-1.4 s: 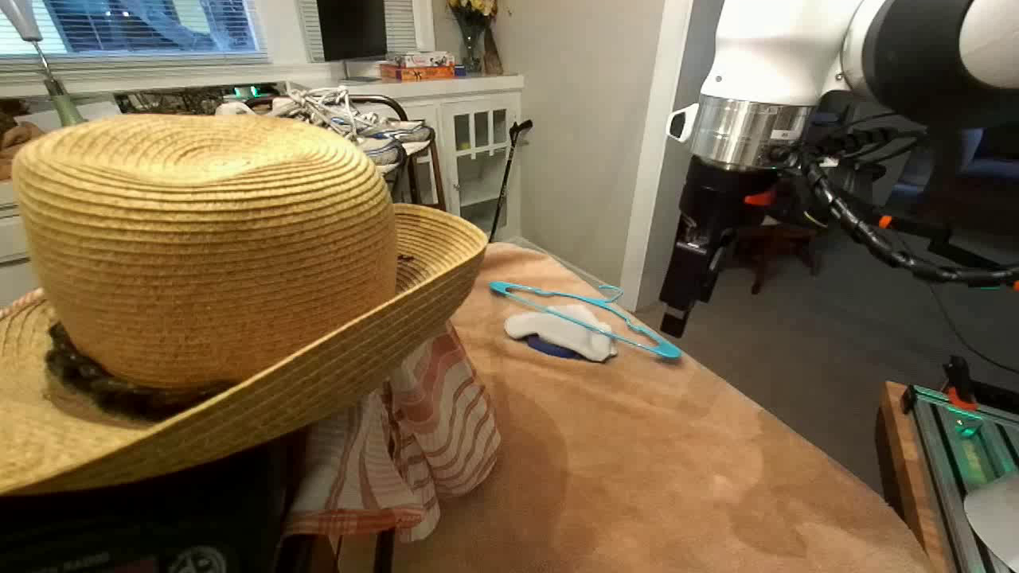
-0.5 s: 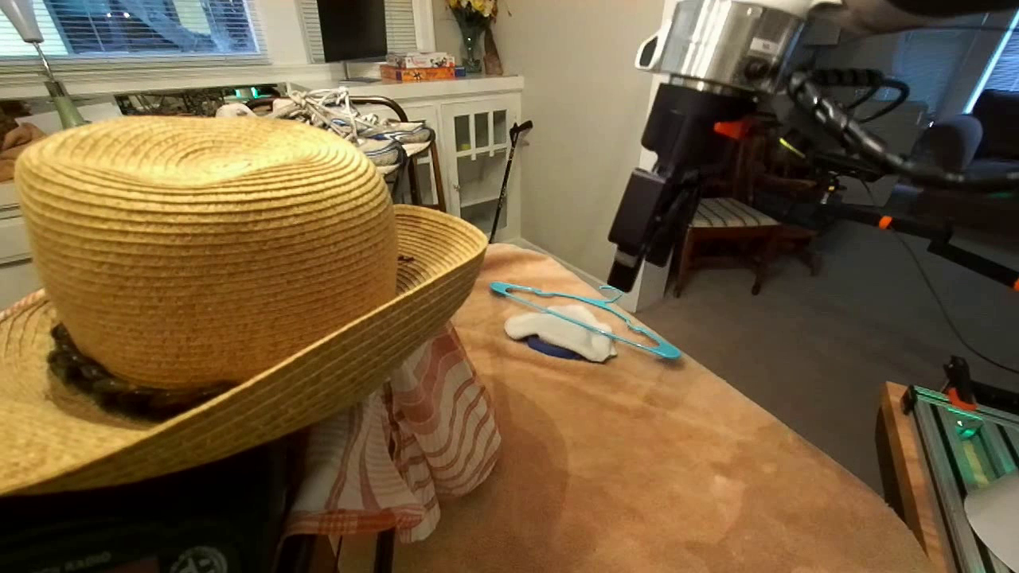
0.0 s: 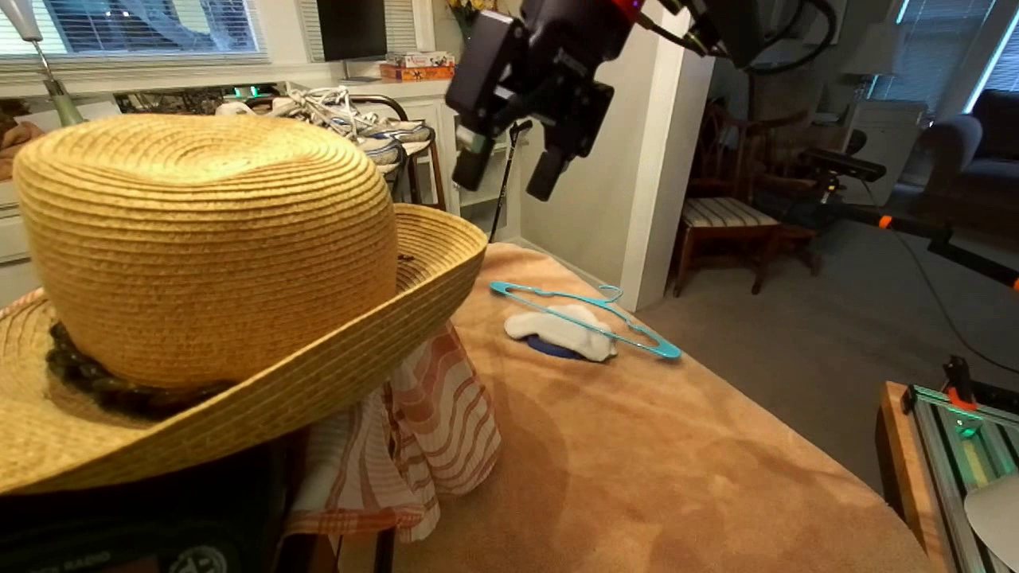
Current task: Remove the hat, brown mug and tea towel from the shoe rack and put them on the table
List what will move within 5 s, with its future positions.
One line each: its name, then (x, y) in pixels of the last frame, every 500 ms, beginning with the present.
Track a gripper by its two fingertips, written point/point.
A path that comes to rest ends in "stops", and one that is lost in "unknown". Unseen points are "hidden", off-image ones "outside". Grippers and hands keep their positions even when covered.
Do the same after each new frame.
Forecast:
straw hat: (215, 302) (207, 304) (199, 306) (191, 307) (190, 310) (183, 292) (175, 206) (168, 93) (260, 46) (365, 69) (464, 126)
gripper: (536, 198)/(471, 191) (429, 193)/(324, 168) (404, 155)/(288, 117) (389, 159)/(263, 115) (320, 195)/(246, 175) (271, 184)/(258, 180) (236, 108)/(222, 101) outside outside outside (543, 81)/(540, 77)

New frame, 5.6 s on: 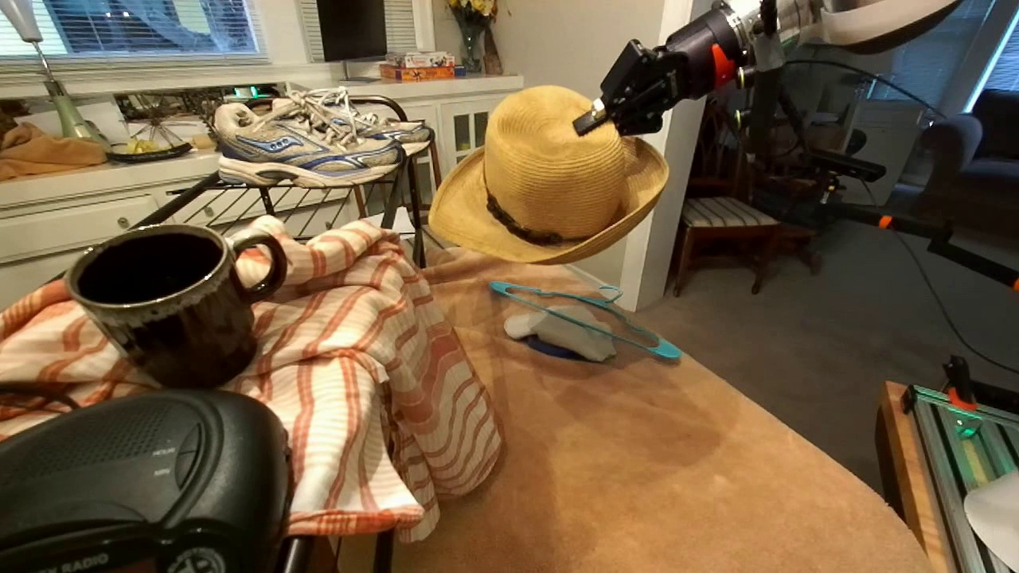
straw hat: (549, 180) (584, 255) (581, 255) (566, 274) (551, 294) (543, 311) (549, 322) (553, 329) stops
gripper: (578, 136)/(576, 133) (609, 210)/(608, 208) (606, 208)/(605, 206) (596, 217)/(595, 214) (575, 256)/(574, 253) (567, 284)/(565, 282) (572, 259)/(557, 246) (605, 211)/(574, 192) (597, 179)/(574, 162) (602, 89)/(616, 46) (610, 117)/(679, 82)

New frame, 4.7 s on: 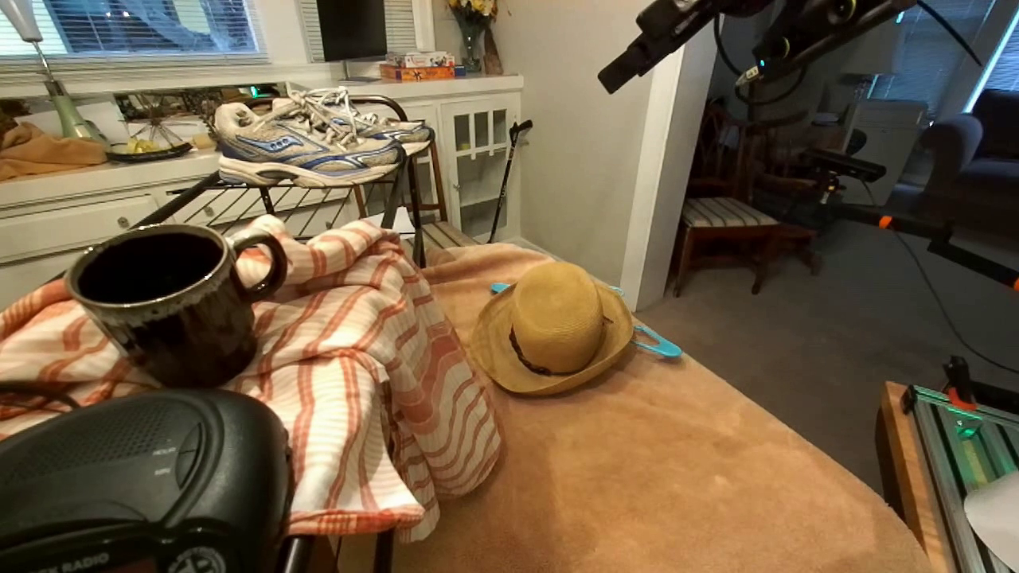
gripper: (604, 87)/(643, 41) (609, 150)/(703, 131) (599, 188)/(733, 214) (571, 160)/(702, 210) (552, 156)/(680, 207) (428, 153)/(536, 215) (323, 168)/(417, 237) (264, 184)/(348, 255) (237, 200)/(310, 265) (219, 215)/(280, 270) (223, 235)/(269, 275)

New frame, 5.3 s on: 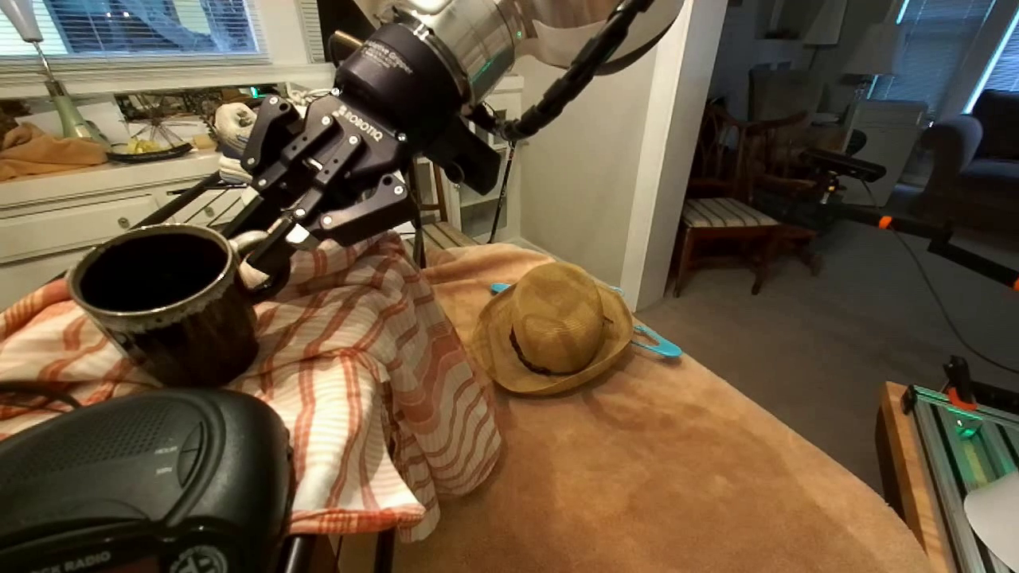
brown mug: (174, 302) (248, 230) (322, 158) (403, 99) (577, 232) (629, 364) (626, 423) (627, 442) (622, 466) (607, 484) (601, 499)
gripper: (235, 249)/(262, 272) (239, 254)/(255, 268) (232, 130)/(248, 143) (448, 65)/(468, 71) (596, 179)/(618, 183) (632, 317)/(651, 321) (631, 383)/(647, 388) (631, 392)/(647, 397) (630, 425)/(645, 429) (615, 444)/(629, 449) (609, 459)/(622, 464)

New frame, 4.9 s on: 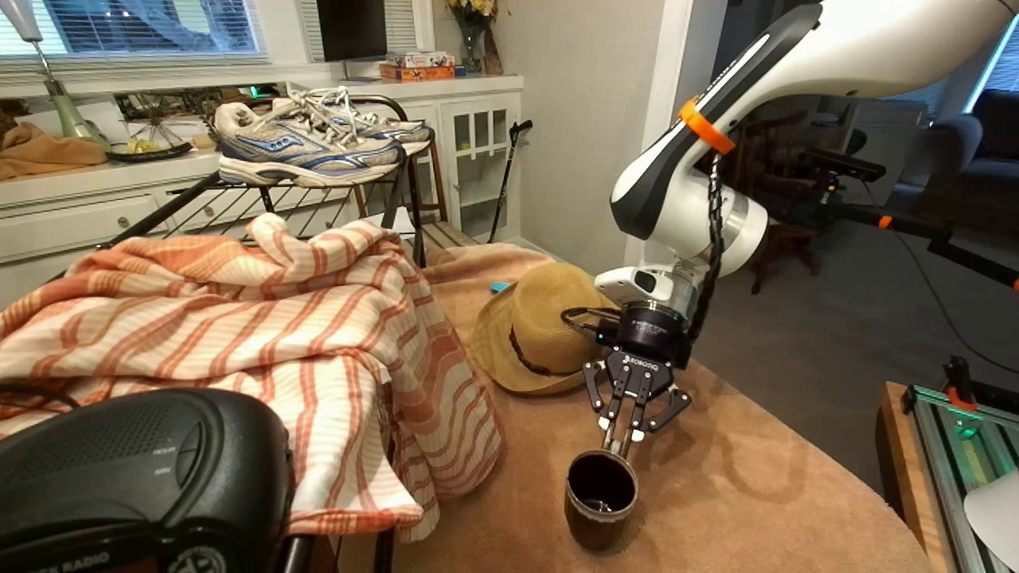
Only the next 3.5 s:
gripper: (609, 457)/(622, 462) (609, 467)/(623, 472) (603, 467)/(630, 477) (581, 441)/(648, 465) (559, 371)/(632, 398) (522, 299)/(599, 323) (479, 257)/(551, 273) (402, 220)/(478, 236)

